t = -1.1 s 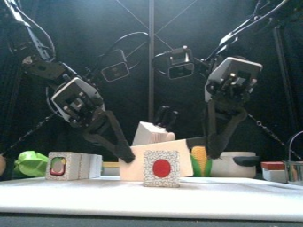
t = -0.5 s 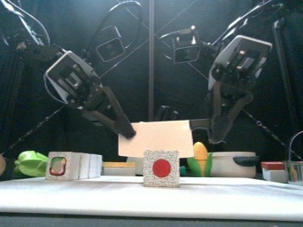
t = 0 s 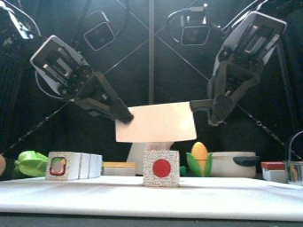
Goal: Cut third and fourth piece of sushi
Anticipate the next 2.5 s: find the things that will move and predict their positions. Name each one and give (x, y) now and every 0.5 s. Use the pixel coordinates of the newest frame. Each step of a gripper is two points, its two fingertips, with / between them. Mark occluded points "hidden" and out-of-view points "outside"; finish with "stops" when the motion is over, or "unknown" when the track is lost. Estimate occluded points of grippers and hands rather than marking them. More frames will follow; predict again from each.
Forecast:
toy cleaver with black handle: (162, 120) (162, 122) (162, 129) (162, 138) (163, 146) (164, 155)
left gripper: (130, 120)/(128, 119) (128, 123)/(126, 121) (127, 130)/(125, 129) (127, 138)/(125, 136) (126, 146)/(124, 144) (125, 154)/(124, 152)
right gripper: (216, 124)/(211, 124) (218, 124)/(212, 124) (220, 132)/(214, 132) (224, 142)/(217, 142) (229, 152)/(222, 152) (234, 161)/(226, 161)

